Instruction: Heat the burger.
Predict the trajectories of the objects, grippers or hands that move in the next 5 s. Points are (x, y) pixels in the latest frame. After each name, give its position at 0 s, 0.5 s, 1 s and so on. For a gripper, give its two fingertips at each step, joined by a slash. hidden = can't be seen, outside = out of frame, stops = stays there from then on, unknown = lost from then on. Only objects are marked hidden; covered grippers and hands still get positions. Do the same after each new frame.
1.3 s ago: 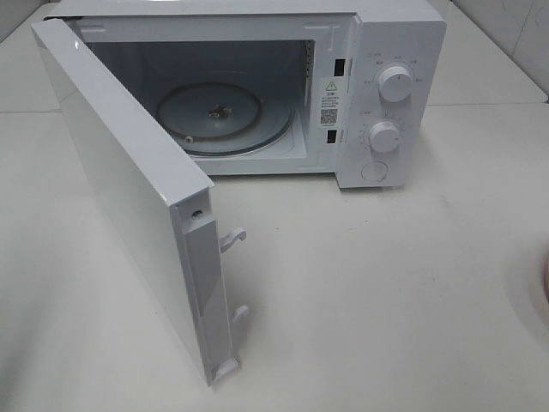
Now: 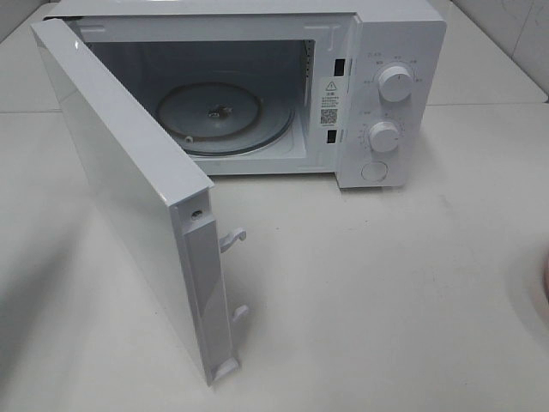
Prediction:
white microwave door: (137, 185) (137, 185) (154, 173) (188, 140) (206, 111) (206, 109) stops
black gripper: outside (39, 174)/(34, 124) (102, 197)/(101, 148) (159, 186)/(155, 138) (218, 165)/(206, 123) (255, 149)/(238, 112) (285, 144)/(266, 109) (317, 144)/(298, 109) (329, 136)/(307, 105) (304, 161)/(283, 135) (222, 244)/(201, 233)

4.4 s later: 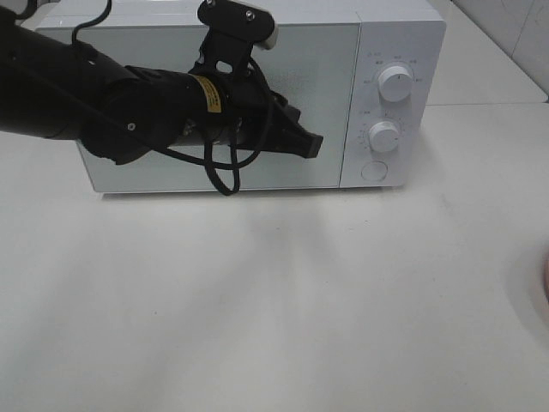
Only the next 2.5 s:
black gripper: (321, 145)/(299, 115) (239, 227)/(217, 214) outside outside outside outside

